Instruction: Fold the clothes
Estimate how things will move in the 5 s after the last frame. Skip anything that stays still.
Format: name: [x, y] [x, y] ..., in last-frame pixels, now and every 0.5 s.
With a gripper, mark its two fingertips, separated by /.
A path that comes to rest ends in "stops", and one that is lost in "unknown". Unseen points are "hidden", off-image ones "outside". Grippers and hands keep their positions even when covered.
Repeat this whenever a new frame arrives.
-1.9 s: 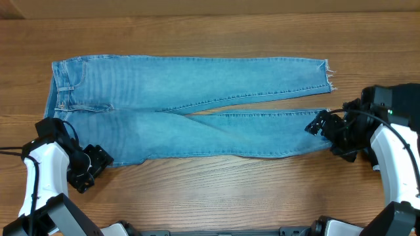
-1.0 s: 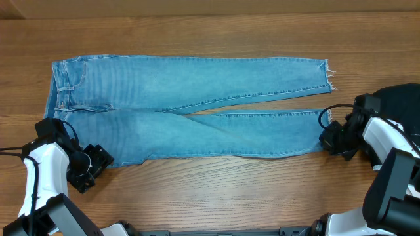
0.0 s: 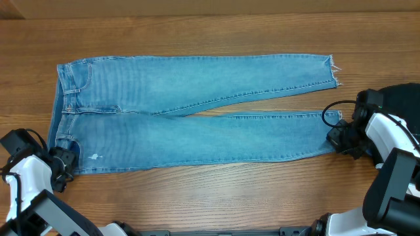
blue jeans: [182, 111] [181, 110] [184, 108] [187, 106] [185, 101] [179, 100] [174, 100] [171, 100] [171, 100] [176, 106] [182, 113]
robot's left gripper: [64, 181]/[73, 161] [80, 169]/[80, 168] [69, 162]/[69, 162] [52, 158]/[52, 158] [51, 121]/[51, 121] [46, 115]/[46, 115] [54, 106]/[54, 106] [46, 109]/[52, 100] [73, 139]/[90, 114] [92, 139]/[116, 120] [75, 141]/[101, 122]
robot's right gripper: [336, 149]/[336, 149] [336, 149]/[336, 149] [349, 134]/[350, 134] [373, 108]/[373, 108] [350, 91]/[350, 91] [344, 79]/[344, 79] [334, 77]/[334, 77] [318, 49]/[328, 55] [321, 62]/[339, 69] [306, 66]/[324, 73] [334, 118]/[334, 118]

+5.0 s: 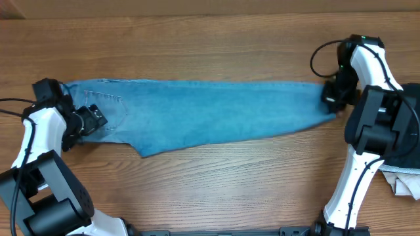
blue jeans: [182, 113] [180, 117] [180, 117] [180, 117] [191, 112] [209, 103] [219, 97] [222, 95] [217, 98] [195, 107] [190, 109]
robot's left gripper: [78, 141]/[103, 122] [74, 140]/[98, 120] [75, 141]/[99, 121] [75, 141]/[99, 121] [75, 141]/[99, 121] [75, 141]/[99, 121] [96, 119]/[105, 112] [99, 96]/[102, 94] [101, 134]/[114, 124] [70, 151]/[79, 137] [70, 150]/[80, 136]
robot's right gripper: [332, 115]/[332, 115] [332, 99]/[347, 103] [315, 102]/[333, 105] [311, 109]/[327, 108] [329, 95]/[330, 95] [343, 61]/[344, 61] [344, 49]/[344, 49] [344, 50]/[344, 50] [344, 52]/[344, 52] [329, 50]/[329, 50] [327, 60]/[327, 60]

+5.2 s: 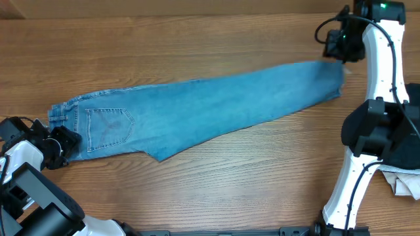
blue jeans: [188, 111] [184, 112] [183, 112] [179, 113] [171, 115] [160, 118] [156, 119] stops
robot's left gripper: [70, 150]/[80, 136] [70, 150]/[80, 136] [70, 150]/[80, 136] [75, 146]/[83, 133] [86, 143]/[95, 130] [86, 144]/[96, 130] [86, 144]/[96, 129] [86, 145]/[97, 129] [86, 145]/[97, 129] [86, 145]/[97, 129] [87, 144]/[104, 122]
robot's right gripper: [324, 55]/[341, 59] [332, 72]/[361, 81] [321, 88]/[341, 96] [332, 86]/[332, 87] [255, 87]/[256, 86] [199, 108]/[199, 108] [180, 113]/[197, 105] [189, 132]/[208, 120] [192, 131]/[192, 131] [176, 111]/[176, 111] [200, 103]/[229, 90]

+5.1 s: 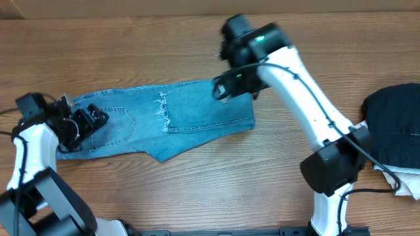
blue jeans: [155, 120] [155, 120] [155, 120] [153, 119] [147, 105] [142, 91] [146, 84] [159, 92] [156, 92] [155, 92] [167, 97]
robot's left gripper: [86, 135]/[107, 116] [48, 134]/[74, 114] [46, 141]/[68, 121] [63, 125]/[69, 120] [25, 110]/[25, 109] [57, 38]/[58, 37] [135, 38]/[136, 38] [168, 42]/[193, 36] [97, 65]/[127, 57] stops
robot's right gripper: [222, 99]/[253, 88] [221, 93]/[236, 89] [204, 107]/[219, 102] [204, 107]/[220, 102] [244, 87]/[259, 87] [256, 79]/[270, 80] [237, 100]/[250, 99] [237, 101]/[250, 101] [188, 107]/[202, 106] [187, 116]/[200, 115] [213, 111]/[224, 112]

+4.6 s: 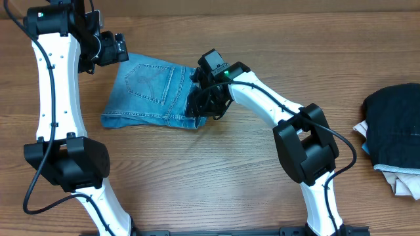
blue jeans: [155, 92] [170, 98] [171, 98] [152, 98] [157, 98] [157, 98] [234, 76] [330, 48] [413, 66] [410, 97] [411, 118]
robot's left gripper: [96, 66]/[127, 57] [96, 66]/[128, 57] [96, 66]/[128, 57] [96, 66]/[128, 57] [113, 67]/[136, 65] [131, 104]/[141, 104] [132, 105]/[140, 105] [119, 86]/[139, 84] stops
robot's right gripper: [188, 116]/[199, 116] [212, 115]/[229, 115] [212, 100]/[235, 98] [202, 111]/[203, 111] [208, 99]/[221, 106] [199, 102]/[213, 108] [184, 103]/[196, 106] [266, 63]/[269, 63] outside outside outside

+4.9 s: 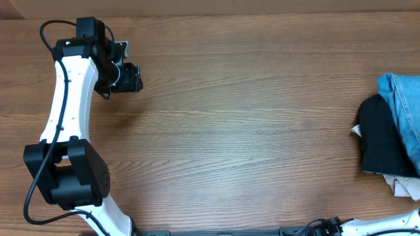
robot's left gripper: [121, 88]/[141, 86] [120, 88]/[142, 86] [120, 87]/[142, 85] [119, 88]/[144, 86] [117, 108]/[148, 101] [118, 113]/[156, 117] [115, 140]/[153, 146] [119, 139]/[155, 145] [124, 139]/[158, 145] [128, 142]/[161, 146] [128, 143]/[161, 147]
robot's right gripper: outside outside [418, 127]/[415, 162] [351, 102]/[364, 125] [269, 77]/[300, 76] [287, 97]/[322, 101] [303, 131]/[340, 134] [303, 135]/[339, 138] [291, 130]/[327, 120] [287, 137]/[324, 124] [298, 133]/[334, 131]

